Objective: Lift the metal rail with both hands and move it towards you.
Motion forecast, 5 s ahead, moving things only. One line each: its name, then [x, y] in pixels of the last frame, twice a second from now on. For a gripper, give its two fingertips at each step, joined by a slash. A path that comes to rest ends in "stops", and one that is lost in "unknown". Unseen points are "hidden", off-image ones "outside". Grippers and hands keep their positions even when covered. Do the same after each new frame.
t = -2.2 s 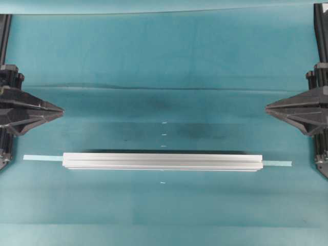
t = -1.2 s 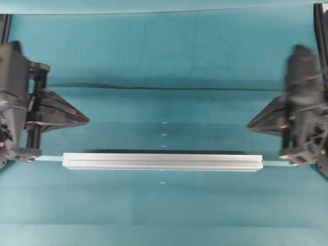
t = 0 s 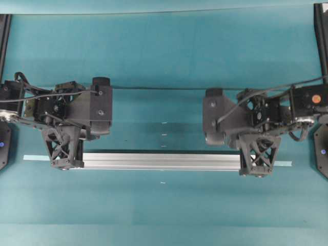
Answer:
silver metal rail: [162, 161] [162, 161] [162, 161] [162, 161] [162, 161] [162, 161] [162, 161] [162, 161] [163, 160] [164, 154] [165, 140]
robot's left gripper: [109, 138]/[109, 139] [106, 124]/[104, 162] [107, 129]/[104, 165] [112, 134]/[110, 169] [115, 140]/[113, 174] [116, 145]/[113, 178] [116, 146]/[112, 179] [115, 158]/[114, 169] [115, 158]/[114, 169] [115, 152]/[114, 164] [108, 136]/[107, 150]
robot's right gripper: [227, 149]/[226, 145] [228, 169]/[224, 133] [225, 172]/[225, 137] [226, 180]/[225, 148] [225, 181]/[225, 149] [224, 181]/[223, 150] [222, 181]/[221, 150] [222, 171]/[222, 159] [221, 171]/[222, 159] [224, 167]/[225, 153] [244, 154]/[245, 138]

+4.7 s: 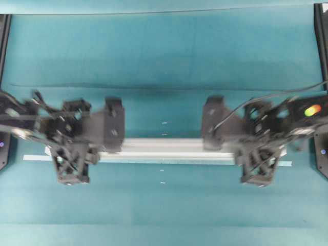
silver metal rail: [165, 149] [165, 133] [165, 123] [166, 124] [168, 129] [167, 135] [166, 142] [165, 145] [164, 147] stops
robot's left gripper: [113, 145]/[112, 158] [100, 129]/[100, 144] [93, 119]/[93, 135] [94, 118]/[94, 135] [107, 127]/[107, 141] [113, 134]/[114, 146] [116, 140]/[116, 151] [116, 143]/[116, 154] stops
robot's right gripper: [232, 160]/[233, 146] [248, 149]/[249, 132] [254, 142]/[255, 124] [254, 143]/[255, 124] [246, 146]/[247, 130] [234, 151]/[235, 137] [227, 155]/[228, 142] [223, 158]/[224, 145] [222, 159]/[223, 147] [222, 161]/[222, 149] [220, 162]/[221, 150]

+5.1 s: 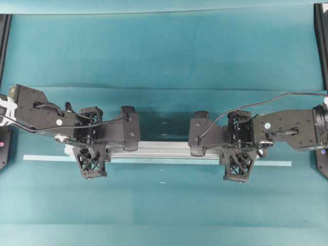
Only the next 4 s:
robot's left gripper: [117, 145]/[118, 155] [119, 145]/[120, 156] [121, 132]/[123, 164] [122, 132]/[124, 164] [124, 124]/[125, 160] [113, 110]/[109, 152] [107, 99]/[102, 145] [78, 86]/[70, 136] [78, 87]/[71, 137]
robot's right gripper: [220, 162]/[221, 150] [218, 162]/[219, 150] [213, 178]/[216, 147] [212, 171]/[216, 141] [212, 154]/[215, 120] [234, 139]/[235, 101] [255, 132]/[256, 91] [269, 129]/[269, 86] [270, 129]/[270, 87]

